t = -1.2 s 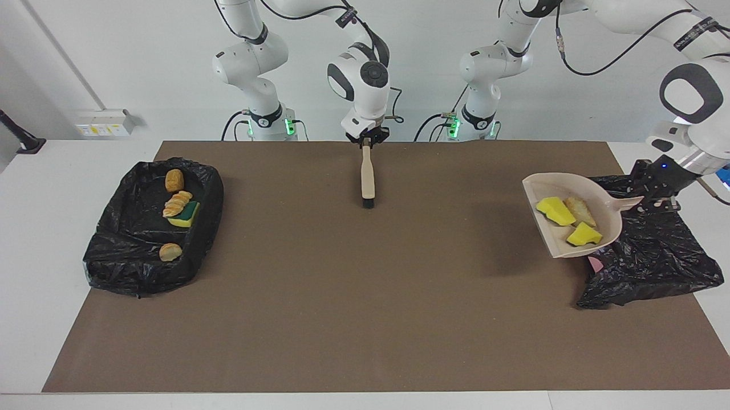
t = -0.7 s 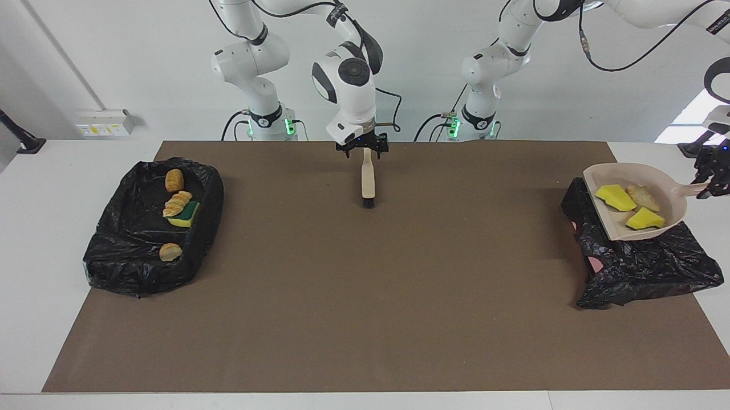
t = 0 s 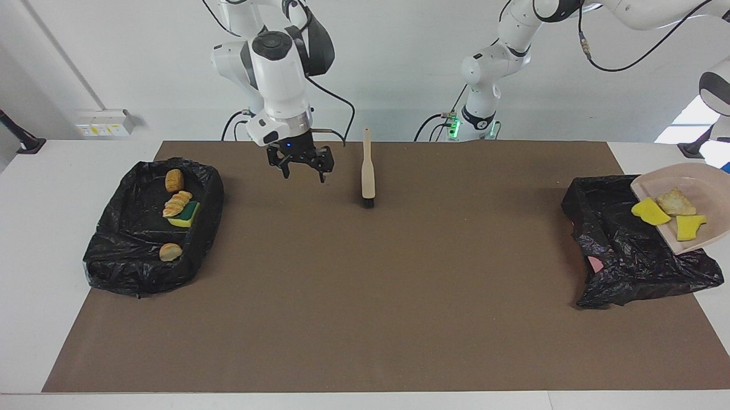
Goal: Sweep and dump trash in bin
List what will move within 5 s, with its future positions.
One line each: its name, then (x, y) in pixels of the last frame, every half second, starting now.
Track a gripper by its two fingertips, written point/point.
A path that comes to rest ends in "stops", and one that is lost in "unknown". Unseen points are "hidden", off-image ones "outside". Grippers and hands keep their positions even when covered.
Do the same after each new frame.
beige dustpan: (688, 205) (685, 207) (698, 195) (661, 211) (620, 228) (552, 238) (477, 247) (404, 260) (392, 270) stops
yellow sponge piece: (650, 212) (623, 220) (620, 221) hidden hidden (620, 221) stops
yellow sponge piece: (689, 227) (655, 250) (656, 253) hidden hidden (656, 253) stops
tan bread piece: (676, 203) (640, 223) (636, 224) hidden hidden (636, 224) stops
robot's left gripper: outside outside outside (705, 161)/(720, 167) (626, 176)/(640, 178) (536, 188)/(547, 188) (453, 195)/(464, 194) (384, 215)/(394, 214) (372, 227)/(382, 226) (368, 230)/(393, 227) (414, 230)/(446, 226)
robot's right gripper: (291, 177)/(324, 181) (233, 171)/(269, 176) (173, 152)/(212, 158) (154, 142)/(194, 148) (161, 136)/(201, 141) (161, 119)/(201, 123) (166, 119)/(207, 123) stops

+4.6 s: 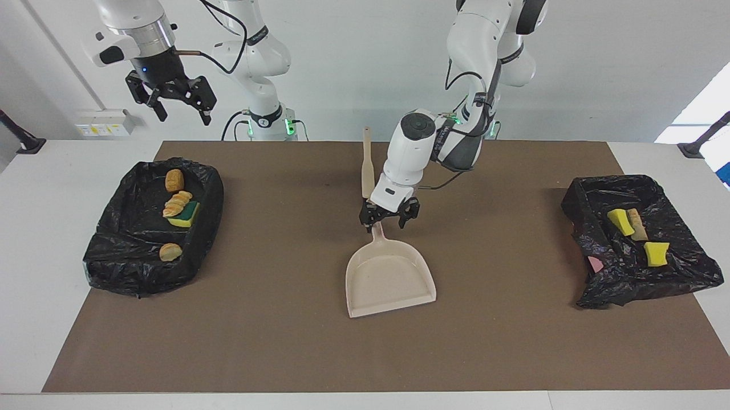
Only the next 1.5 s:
robot's left gripper: (369, 231)/(398, 227) (428, 228)/(460, 225) (511, 198)/(547, 202) (537, 169)/(575, 173)

